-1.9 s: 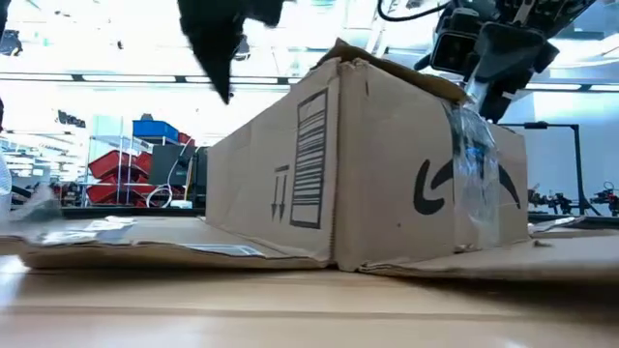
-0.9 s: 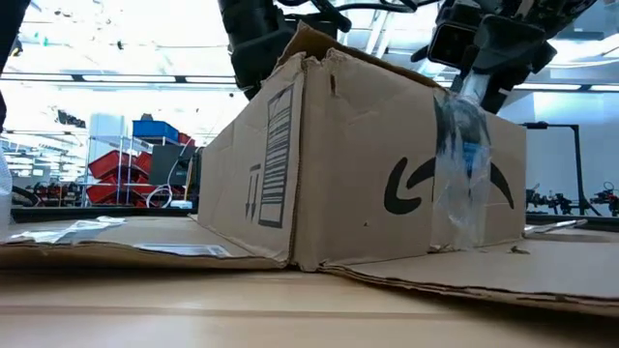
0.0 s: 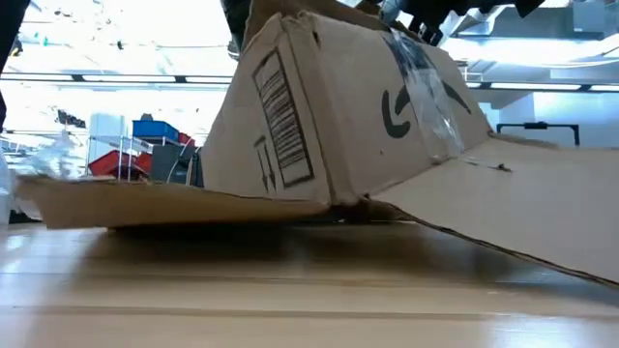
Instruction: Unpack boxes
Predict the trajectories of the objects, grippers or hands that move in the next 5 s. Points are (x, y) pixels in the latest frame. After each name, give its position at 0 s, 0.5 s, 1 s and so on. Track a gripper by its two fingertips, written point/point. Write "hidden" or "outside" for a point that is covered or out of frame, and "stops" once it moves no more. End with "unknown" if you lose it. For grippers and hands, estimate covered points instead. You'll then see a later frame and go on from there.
brown cardboard box: (343, 140) (309, 130) (290, 159) (271, 188) stops
gray utility knife: (391, 10) hidden hidden hidden hidden hidden hidden hidden (298, 2) stops
left gripper: (285, 97)/(300, 92) outside outside outside outside (336, 11)/(330, 10) (316, 17)/(314, 11) (297, 23)/(299, 13) (286, 26)/(290, 14) (284, 25)/(286, 9) (282, 26)/(284, 10)
right gripper: (384, 0)/(402, 10) outside outside outside outside outside outside outside (353, 0)/(358, 0) (341, 15)/(353, 0) (305, 15)/(311, 0)

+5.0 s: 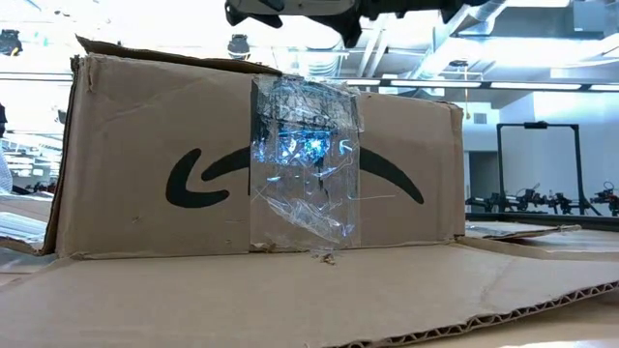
gray utility knife: (300, 4) (301, 2) (302, 1) (305, 1) (319, 0) hidden hidden hidden hidden hidden hidden
left gripper: (282, 26)/(284, 10) (286, 23)/(287, 6) (289, 19)/(289, 3) (280, 10)/(282, 0) outside outside outside outside outside outside outside

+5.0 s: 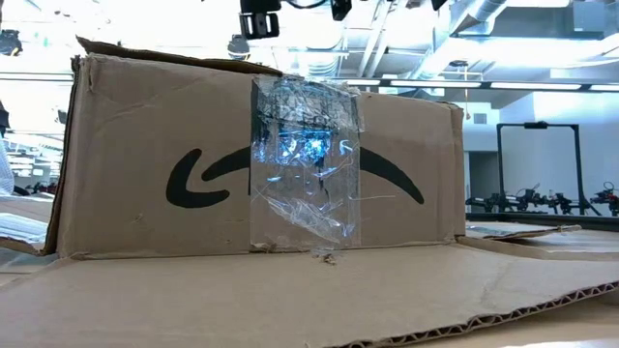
left gripper: outside outside outside outside (279, 29)/(277, 17) (274, 43)/(273, 34) (280, 36)/(279, 28) (287, 27)/(285, 19) stops
right gripper: outside outside outside (313, 0)/(319, 0) (312, 2)/(320, 0) (314, 12)/(323, 0) (312, 24)/(324, 0) (310, 31)/(324, 0) (310, 14)/(324, 0) (309, 7)/(322, 0) (303, 7)/(317, 0)

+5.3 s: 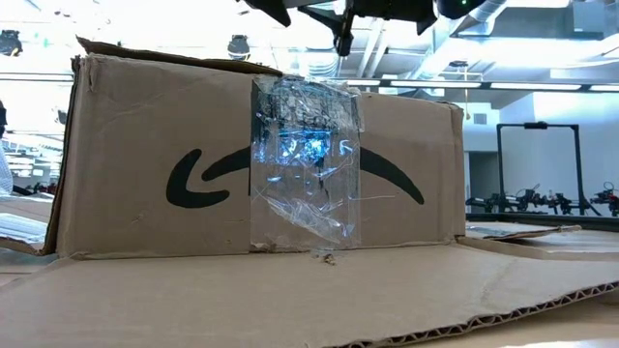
gray utility knife: (296, 0) (294, 1) (295, 0) (295, 0) (324, 4) (384, 34) (372, 14) (368, 9) (364, 17) (355, 21) (338, 22)
left gripper: (289, 27)/(287, 19) (287, 28)/(285, 20) (287, 26)/(286, 19) (288, 26)/(286, 19) (280, 22)/(282, 16) (263, 31)/(270, 27) (311, 20)/(320, 13) (342, 21)/(343, 17) (354, 26)/(356, 21) (345, 27)/(347, 23) (328, 26)/(326, 24)
right gripper: (297, 8)/(311, 0) (297, 9)/(311, 0) (299, 9)/(313, 0) (299, 9)/(313, 0) (317, 10)/(324, 0) (384, 39)/(384, 23) (375, 18)/(381, 2) (372, 14)/(378, 0) (368, 19)/(371, 0) (359, 23)/(360, 2) (354, 22)/(359, 1)

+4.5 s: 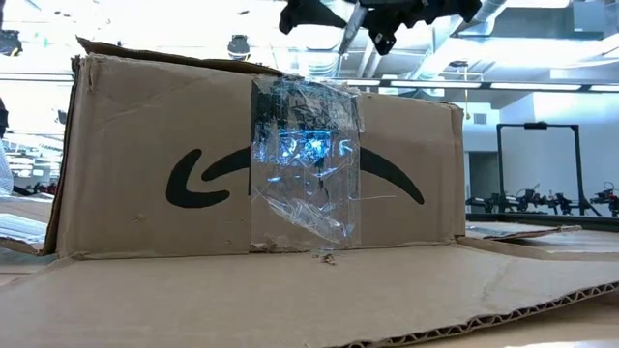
gray utility knife: (355, 21) (338, 22) (322, 23) (308, 24) stops
left gripper: (345, 27)/(347, 23) (328, 26)/(326, 24) (311, 26)/(306, 25) (297, 25)/(289, 25) (295, 26)/(288, 25) (294, 26)/(288, 24) (294, 24)/(288, 23) stops
right gripper: (359, 23)/(360, 2) (354, 22)/(359, 1) (350, 20)/(358, 1) (344, 20)/(354, 0) (330, 25)/(337, 0) (317, 30)/(320, 0) (311, 32)/(312, 3) (311, 31)/(311, 9) (311, 32)/(312, 4) (311, 31)/(311, 7) (311, 29)/(310, 9)

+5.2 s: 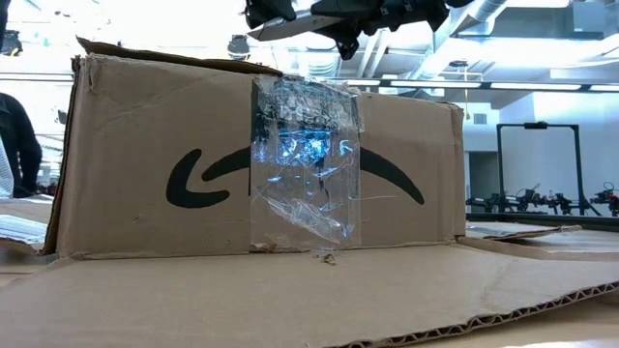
brown cardboard box: (271, 188) (271, 188) (271, 188) (273, 187) (278, 187) (284, 187) (300, 185) (334, 189) (329, 189) (308, 189) (324, 187)
gray utility knife: (304, 23) (347, 30) (390, 37) (420, 40) (432, 38) (443, 36) (449, 35) (457, 32) (465, 26) (467, 37) (473, 35)
left gripper: (294, 20)/(288, 20) (268, 53)/(270, 53) (243, 86)/(252, 86) (240, 108)/(254, 108) (272, 113)/(285, 112) (305, 118)/(315, 116) (321, 112)/(330, 110) (296, 81)/(306, 79) (206, 57)/(216, 54) (122, 60)/(133, 57) (110, 72)/(122, 68)
right gripper: (310, 29)/(309, 10) (351, 36)/(353, 15) (392, 42)/(396, 20) (421, 45)/(426, 21) (435, 41)/(438, 17) (449, 37)/(450, 12) (460, 35)/(457, 10) (468, 29)/(465, 2) (483, 26)/(478, 1) (485, 43)/(483, 4) (491, 43)/(490, 4)

